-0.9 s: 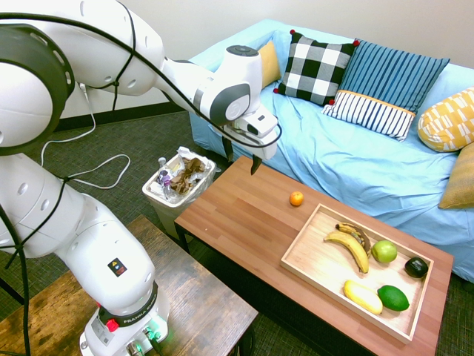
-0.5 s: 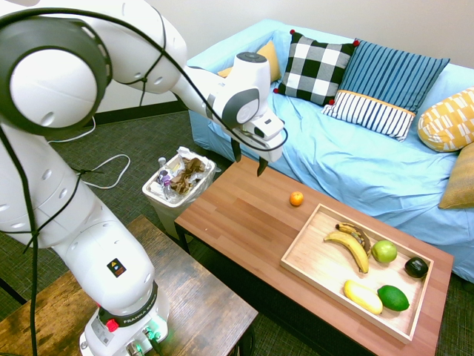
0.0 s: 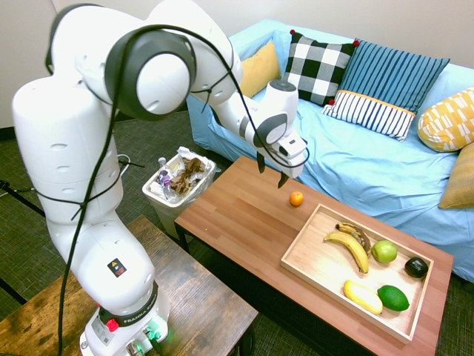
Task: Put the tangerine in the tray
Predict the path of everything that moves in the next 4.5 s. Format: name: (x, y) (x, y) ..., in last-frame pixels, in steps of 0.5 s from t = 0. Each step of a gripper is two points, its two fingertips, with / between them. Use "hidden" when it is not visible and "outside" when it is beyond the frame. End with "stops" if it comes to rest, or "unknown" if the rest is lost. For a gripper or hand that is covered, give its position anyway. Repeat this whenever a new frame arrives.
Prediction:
orange tangerine: (296, 199) (296, 199) (296, 199) (296, 199) (296, 199) (298, 198) (312, 209) (318, 238) (315, 258) (314, 259)
gripper: (280, 186)/(264, 172) (293, 201)/(279, 187) (300, 208)/(287, 194) (302, 208)/(290, 194) (303, 206)/(292, 194) (300, 204)/(294, 197) (315, 198)/(308, 190) (322, 247)/(316, 237) (316, 267)/(310, 257) (318, 266)/(312, 256)

